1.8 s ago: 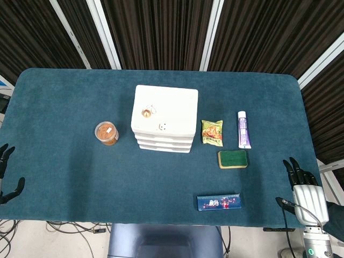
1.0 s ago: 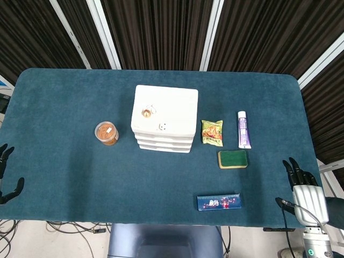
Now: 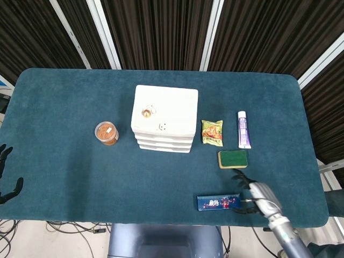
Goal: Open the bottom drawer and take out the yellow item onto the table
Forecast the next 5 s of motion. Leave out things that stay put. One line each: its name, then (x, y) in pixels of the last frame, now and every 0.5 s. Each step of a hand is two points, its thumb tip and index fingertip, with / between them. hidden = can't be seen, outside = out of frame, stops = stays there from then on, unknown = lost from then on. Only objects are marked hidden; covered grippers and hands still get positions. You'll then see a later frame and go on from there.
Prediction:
right robot hand: (233, 210)/(232, 169) (195, 187)/(198, 152) (175, 184)/(177, 152) (170, 177)/(170, 149) (165, 172)/(164, 147) (163, 169)/(161, 146) (161, 167)/(159, 144) (159, 165)/(157, 144) (158, 165)/(156, 143) stops

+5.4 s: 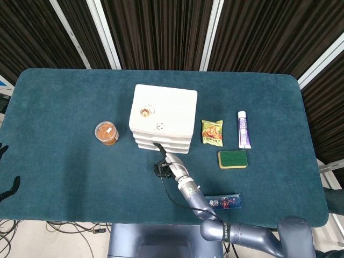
white plastic drawer cabinet: (163, 118) (161, 121) (158, 124) stops
clear plastic bottom drawer: (163, 135) (161, 138) (158, 140) stops
miniature soccer ball: (160, 126) (158, 129) (155, 132) stops
right robot hand: (155, 165)/(153, 143) (153, 168)/(150, 147) (152, 171)/(148, 150) (151, 174)/(146, 153) (151, 176)/(145, 156) (156, 175)/(150, 154) (161, 173)/(155, 151) stops

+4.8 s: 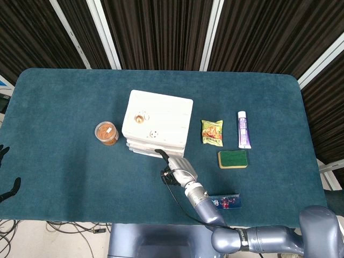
clear plastic bottom drawer: (157, 141) (157, 142) (156, 143) (156, 145) (154, 152) (154, 156) (153, 159) stops
small yellow packet: hidden hidden hidden hidden (153, 158) (153, 162) (152, 165) (152, 167) stops
miniature soccer ball: (154, 134) (154, 135) (153, 140) (155, 133) (155, 133) (156, 130) (159, 133) (162, 135) stops
right robot hand: (162, 171)/(155, 150) (162, 173)/(154, 152) (161, 176)/(153, 156) (161, 176)/(153, 157) (162, 181)/(152, 165) (162, 186)/(152, 170) (162, 189)/(152, 173) (162, 191)/(152, 174) (163, 192)/(153, 174) (166, 190)/(157, 168) (169, 181)/(164, 154)

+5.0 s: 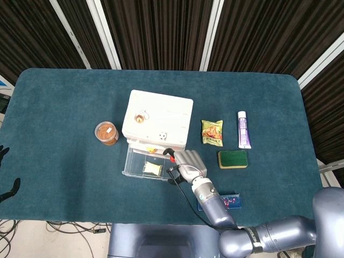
right robot hand: (169, 181)/(164, 154) (163, 177)/(158, 153) (160, 177)/(155, 154) (158, 175)/(154, 156) (156, 175)/(152, 158) (155, 175)/(151, 159) (153, 174)/(149, 160) stops

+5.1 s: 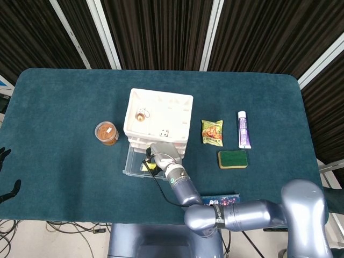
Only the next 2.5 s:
small yellow packet: (149, 167) (164, 162) (204, 165) (209, 169) stops
right robot hand: (153, 173)/(148, 160) (167, 170)/(163, 155) (207, 172)/(204, 159) (211, 176)/(208, 163) (210, 182)/(207, 155) (235, 171)/(235, 138)

